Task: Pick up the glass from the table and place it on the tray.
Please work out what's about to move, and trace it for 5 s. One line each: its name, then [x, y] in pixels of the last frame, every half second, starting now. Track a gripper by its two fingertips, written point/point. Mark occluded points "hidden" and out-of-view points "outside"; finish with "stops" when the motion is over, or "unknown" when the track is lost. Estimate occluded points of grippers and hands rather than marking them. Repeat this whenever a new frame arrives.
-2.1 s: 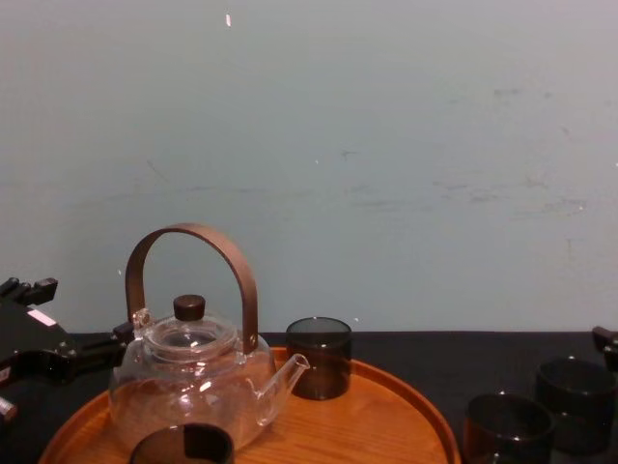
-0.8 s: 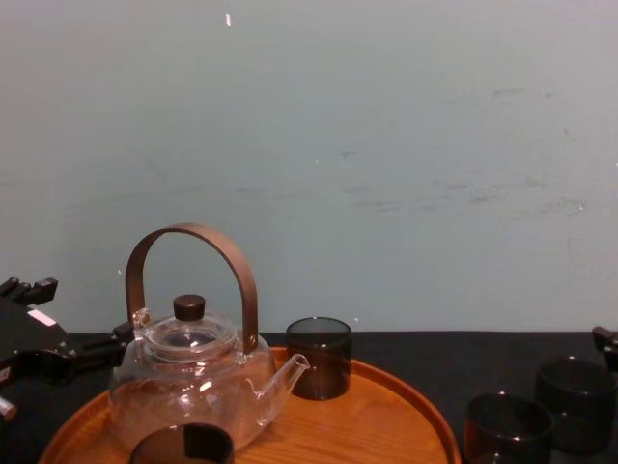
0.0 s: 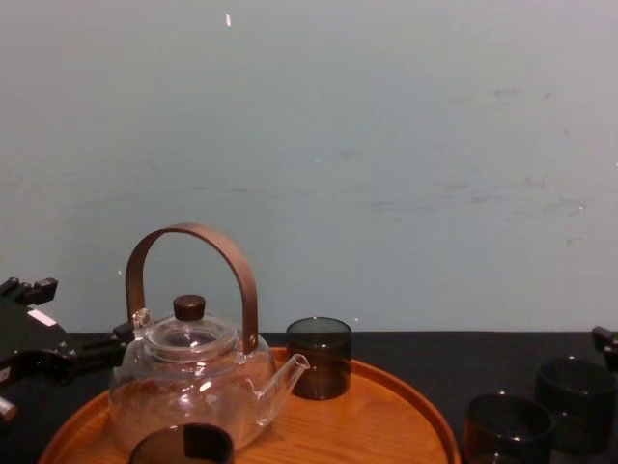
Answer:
right gripper: [597, 337]/[616, 313] [597, 337]/[616, 313] [600, 321]/[616, 298] [584, 330]/[616, 304] [568, 366]/[616, 335] [558, 401]/[615, 365] [547, 436]/[609, 395] [521, 446]/[587, 407] [503, 448]/[567, 410] [488, 447]/[548, 411] [475, 448]/[534, 411]

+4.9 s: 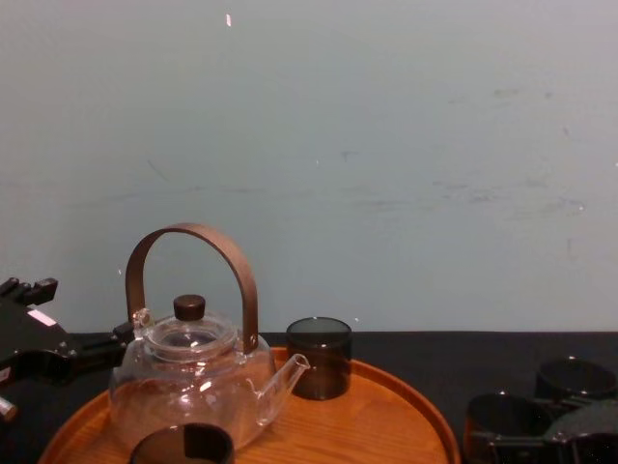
smoky grey glass: [508, 438] [508, 438] [508, 438] [508, 437] [498, 433] [460, 429] [422, 424] [390, 429] [366, 439] [358, 443] [348, 449]
right gripper: [475, 448]/[534, 411] [472, 449]/[534, 413] [472, 449]/[533, 414] [474, 447]/[528, 415] [466, 443]/[518, 412] [427, 438]/[481, 405] [388, 434]/[444, 397] [355, 442]/[412, 403] [329, 456]/[388, 415] [320, 462]/[379, 421] [311, 462]/[370, 432]

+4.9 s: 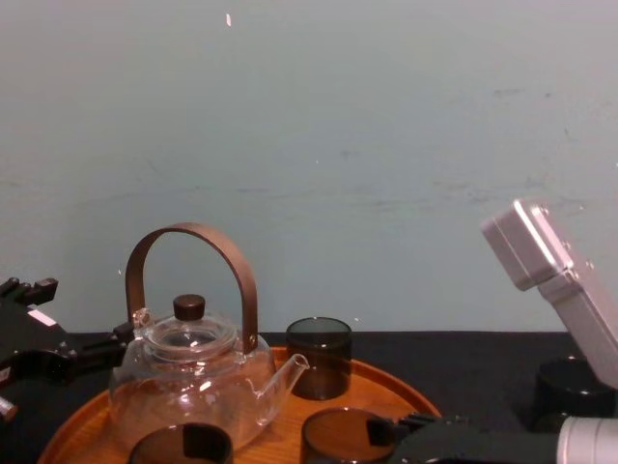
right gripper: [312, 462]/[371, 430] [309, 462]/[368, 439] [307, 462]/[370, 438] [343, 455]/[406, 426] [402, 441]/[463, 407] [462, 426]/[521, 388] outside outside outside [597, 392]/[616, 361] [575, 396]/[616, 365]

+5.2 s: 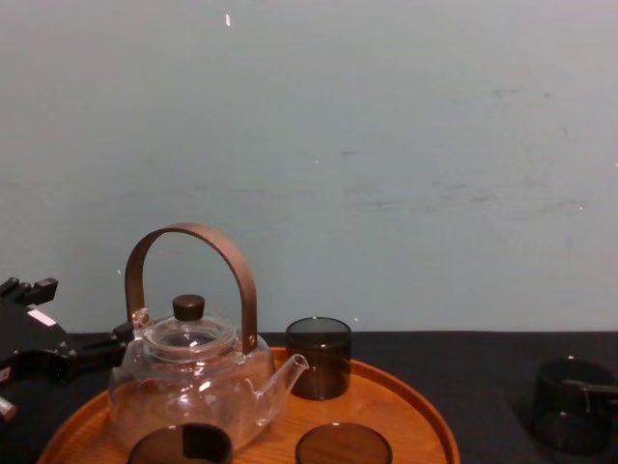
smoky grey glass: [575, 405] [573, 405] [572, 405] [571, 405] [570, 405] [570, 404] [564, 383] [541, 370] [515, 359] [488, 349] [458, 355]
right gripper: [567, 395]/[616, 364] [548, 396]/[604, 366] [540, 401]/[595, 371] [538, 403]/[590, 375] [539, 402]/[588, 376] [541, 401]/[587, 376] [538, 379]/[587, 357] [516, 366]/[566, 344] [489, 358]/[539, 334] [463, 349]/[512, 323] [431, 352]/[482, 328]

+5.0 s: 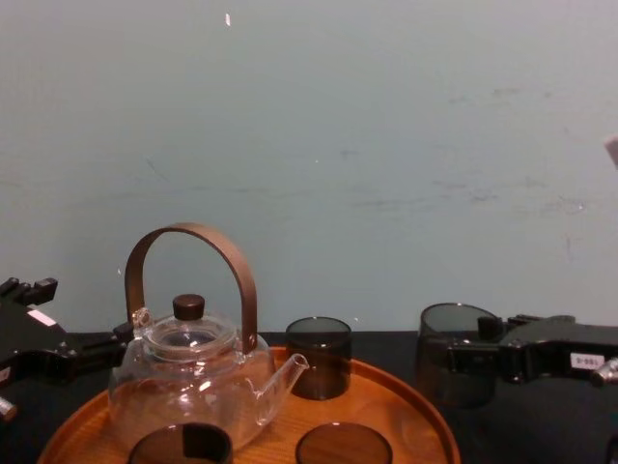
smoky grey glass: [458, 355] [440, 358] [420, 359] [411, 367] [402, 375] [398, 381] [399, 386] [398, 392] [397, 399] [395, 404] [394, 408]
right gripper: [431, 352]/[482, 328] [413, 357]/[463, 331] [393, 358]/[443, 332] [384, 366]/[434, 340] [375, 375]/[425, 348] [372, 381]/[421, 355] [373, 385]/[422, 359] [373, 392]/[421, 366] [370, 399]/[418, 372] [374, 387]/[423, 360] [384, 361]/[434, 335]

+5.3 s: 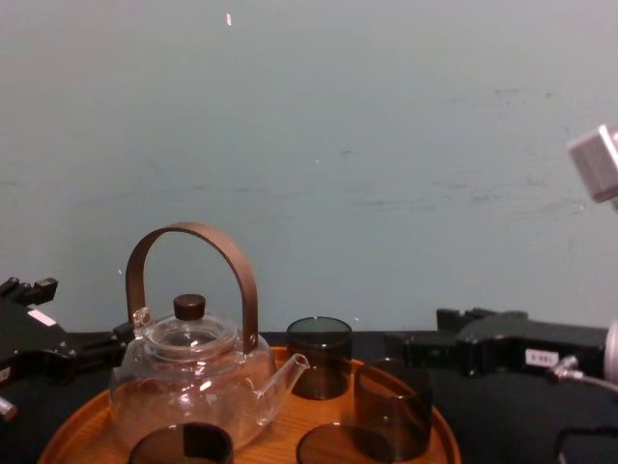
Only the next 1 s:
right gripper: [389, 346]/[440, 320] [478, 288]/[532, 269] [566, 278]/[605, 261]

